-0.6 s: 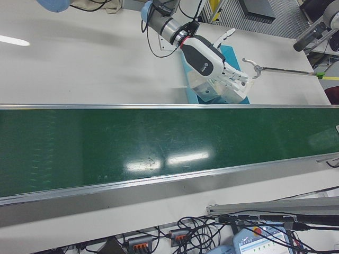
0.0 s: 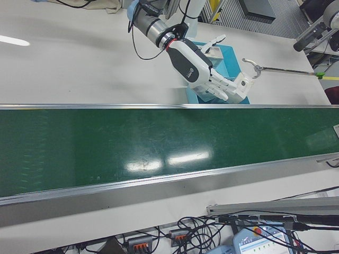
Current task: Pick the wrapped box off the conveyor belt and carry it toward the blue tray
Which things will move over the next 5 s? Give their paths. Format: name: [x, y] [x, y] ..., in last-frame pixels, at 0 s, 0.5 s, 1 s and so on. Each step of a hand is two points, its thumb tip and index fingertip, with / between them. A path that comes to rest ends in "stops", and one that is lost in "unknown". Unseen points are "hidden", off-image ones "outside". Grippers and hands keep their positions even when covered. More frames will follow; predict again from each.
white printed carton: [336, 131] [334, 132] [333, 132] [331, 132] [328, 132] [326, 131] [324, 130] [322, 130] [320, 130] [318, 130] [314, 130]
small wrapped white box: [204, 87] [204, 87] [204, 87] [204, 87] [204, 87] [204, 87] [204, 87] [204, 87] [213, 87] [306, 86] [325, 96]
reacher tool with green handle: [284, 70] [287, 71] [291, 72] [292, 74] [289, 78] [292, 74] [295, 69] [284, 75] [273, 85] [324, 70] [321, 81]
five-fingered robot hand: [225, 36]/[237, 86] [221, 28]/[234, 80] [216, 19]/[231, 73] [213, 16]/[229, 72] [211, 21]/[226, 77] [210, 22]/[225, 78] [210, 22]/[226, 79] [211, 22]/[226, 79] [211, 22]/[226, 78] [213, 20]/[229, 75] [210, 22]/[226, 77]
human hand: outside outside outside [328, 74]/[324, 79] outside outside [325, 66]/[319, 76] [319, 74]/[314, 83] [310, 84]/[307, 91] outside outside

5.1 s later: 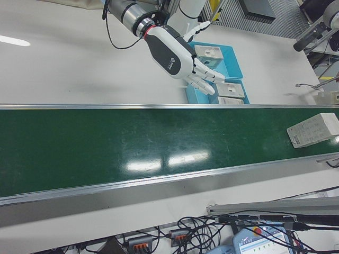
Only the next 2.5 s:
white printed carton: [314, 130] [310, 130] [306, 130] [301, 131] [296, 131] [293, 131]
small wrapped white box: [228, 92] [228, 92] [241, 92] [272, 92] [304, 92] [320, 93]
reacher tool with green handle: [318, 85] [301, 81] [295, 78] [308, 76] [321, 73] [327, 71]
five-fingered robot hand: [210, 22]/[225, 78] [207, 22]/[221, 81] [206, 22]/[219, 82] [207, 21]/[221, 81] [207, 20]/[222, 79] [208, 20]/[223, 78]

